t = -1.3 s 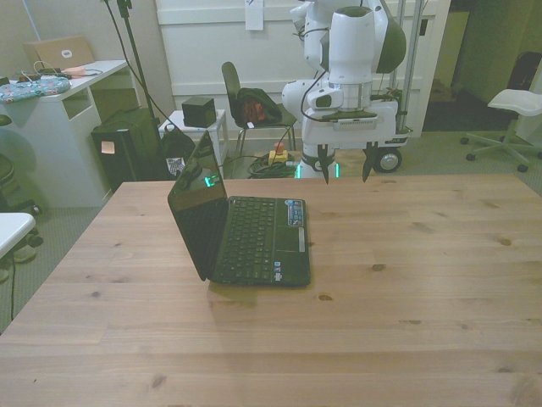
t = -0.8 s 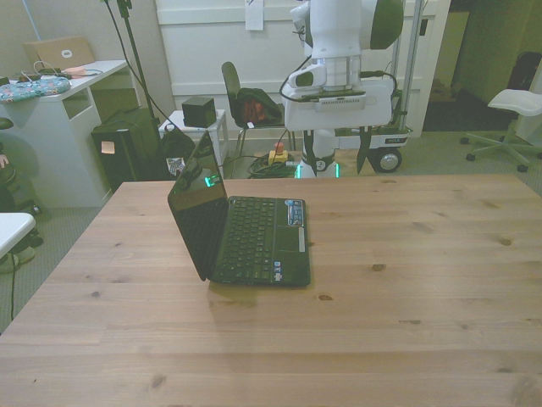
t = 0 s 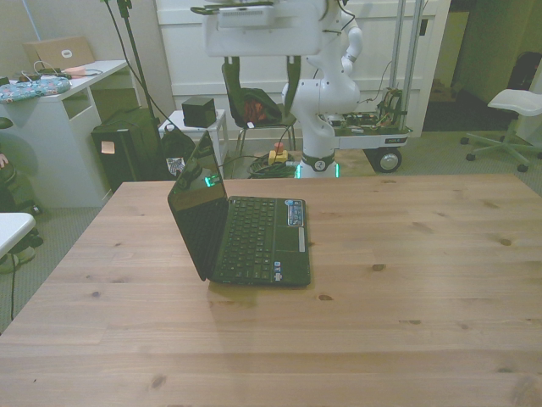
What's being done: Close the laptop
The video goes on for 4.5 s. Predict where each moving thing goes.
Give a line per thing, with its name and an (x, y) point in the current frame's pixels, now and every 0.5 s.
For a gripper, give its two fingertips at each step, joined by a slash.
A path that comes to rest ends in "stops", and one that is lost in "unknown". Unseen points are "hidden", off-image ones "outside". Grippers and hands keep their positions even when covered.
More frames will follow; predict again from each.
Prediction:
black laptop: (235, 226) (235, 226) (235, 226) (235, 226) (235, 226) (235, 226) (235, 226) (237, 226) (249, 228) (258, 236)
gripper: (246, 111)/(287, 112) (183, 91)/(215, 93) (131, 112)/(155, 117) (117, 156)/(143, 163) (134, 168)/(163, 175) (146, 167)/(172, 172) (157, 168)/(167, 170) (179, 175)/(180, 175) (224, 186)/(224, 186) (268, 208)/(269, 208)

